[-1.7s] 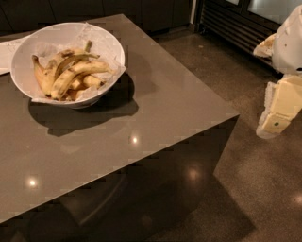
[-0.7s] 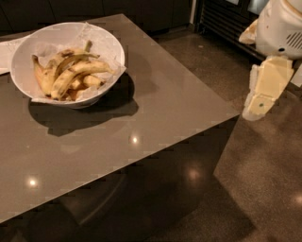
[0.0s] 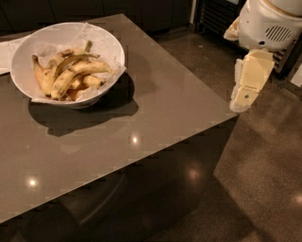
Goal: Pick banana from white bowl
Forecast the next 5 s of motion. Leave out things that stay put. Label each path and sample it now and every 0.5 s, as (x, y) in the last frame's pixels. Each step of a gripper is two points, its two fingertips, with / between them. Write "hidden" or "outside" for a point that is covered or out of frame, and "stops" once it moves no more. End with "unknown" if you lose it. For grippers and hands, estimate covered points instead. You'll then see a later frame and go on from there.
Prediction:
robot gripper: (237, 109)/(226, 37) (221, 94)/(213, 29) (208, 80)/(201, 19) (196, 69)/(189, 10) (183, 62)/(173, 3) (164, 53)/(154, 1) (146, 55)/(134, 5) (133, 58)/(120, 8) (124, 58)/(110, 10) (112, 59)/(96, 15) (101, 61)/(88, 26)

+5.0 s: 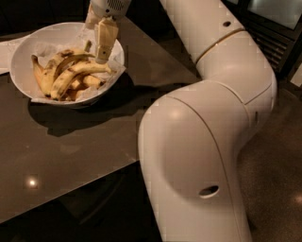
robot gripper: (101, 61)/(88, 26) (98, 68)/(87, 44) (96, 73)/(91, 53) (96, 75)/(94, 56) (97, 72)/(95, 55) (96, 69)/(95, 55) (94, 72)/(94, 57) (93, 77)/(93, 61) (93, 82)/(93, 64) (93, 83)/(94, 67) (93, 82)/(94, 69)

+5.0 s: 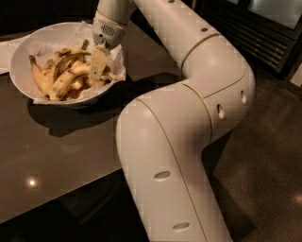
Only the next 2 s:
spotted yellow banana: (78, 78) (74, 72) (70, 65) (75, 61) (81, 57)
robot gripper: (93, 82)/(94, 69) (87, 73)/(89, 61) (81, 65)/(84, 53) (86, 62)/(89, 51) (92, 60)/(93, 49)

